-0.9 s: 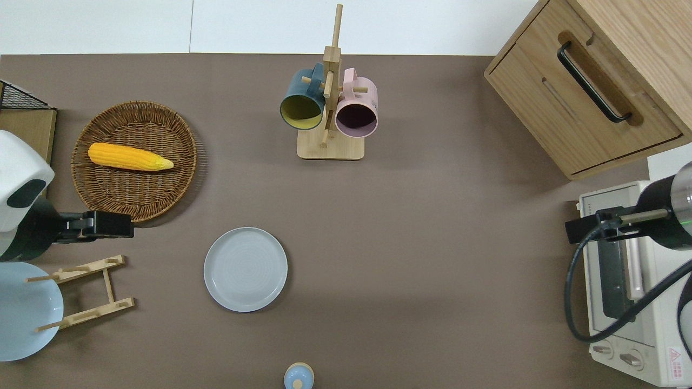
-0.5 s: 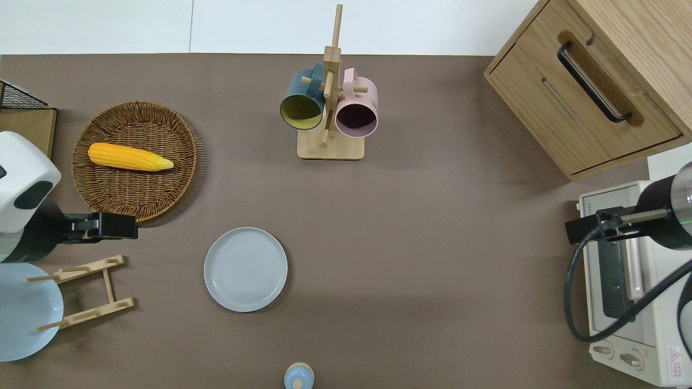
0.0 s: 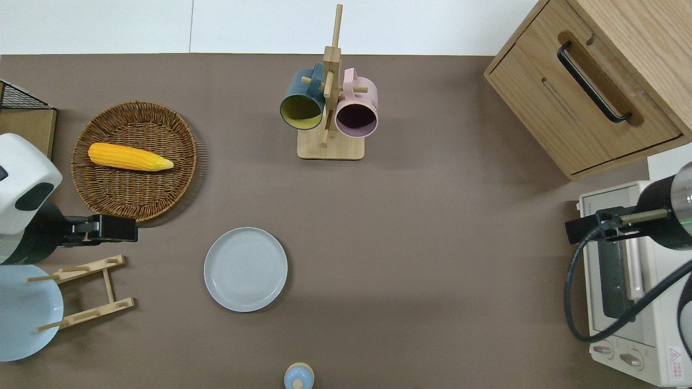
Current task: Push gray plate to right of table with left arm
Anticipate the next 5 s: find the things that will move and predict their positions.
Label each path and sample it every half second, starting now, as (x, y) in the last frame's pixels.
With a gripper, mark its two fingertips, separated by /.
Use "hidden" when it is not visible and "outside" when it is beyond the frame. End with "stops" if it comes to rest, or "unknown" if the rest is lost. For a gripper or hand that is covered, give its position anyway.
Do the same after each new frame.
gray plate: (245, 269) (245, 269) (245, 269) (245, 269) (245, 269) (248, 268) (273, 267) (309, 266) (343, 264) (378, 262) (412, 260)
robot's left gripper: (135, 235)/(75, 241) (141, 243)/(84, 249) (177, 264)/(130, 271) (201, 285)/(159, 291) (218, 284)/(192, 290) (217, 282)/(210, 284) (228, 281)/(227, 282) (266, 278)/(264, 278) (319, 274)/(317, 275) (357, 273)/(355, 274) (376, 274)/(374, 274)

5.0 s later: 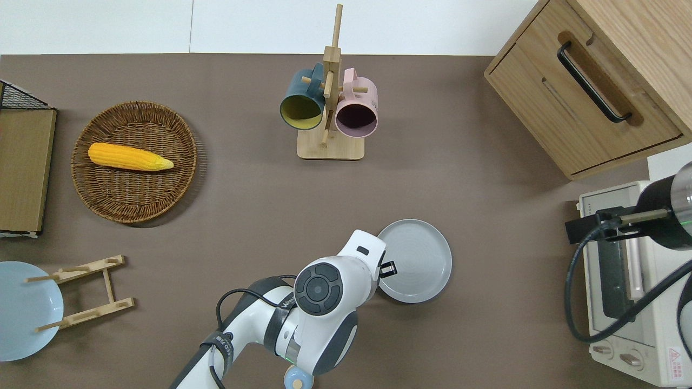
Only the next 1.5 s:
robot's left gripper: (376, 274)/(374, 274) (388, 270)/(365, 276) (337, 246)/(297, 251) (252, 233)/(207, 235)

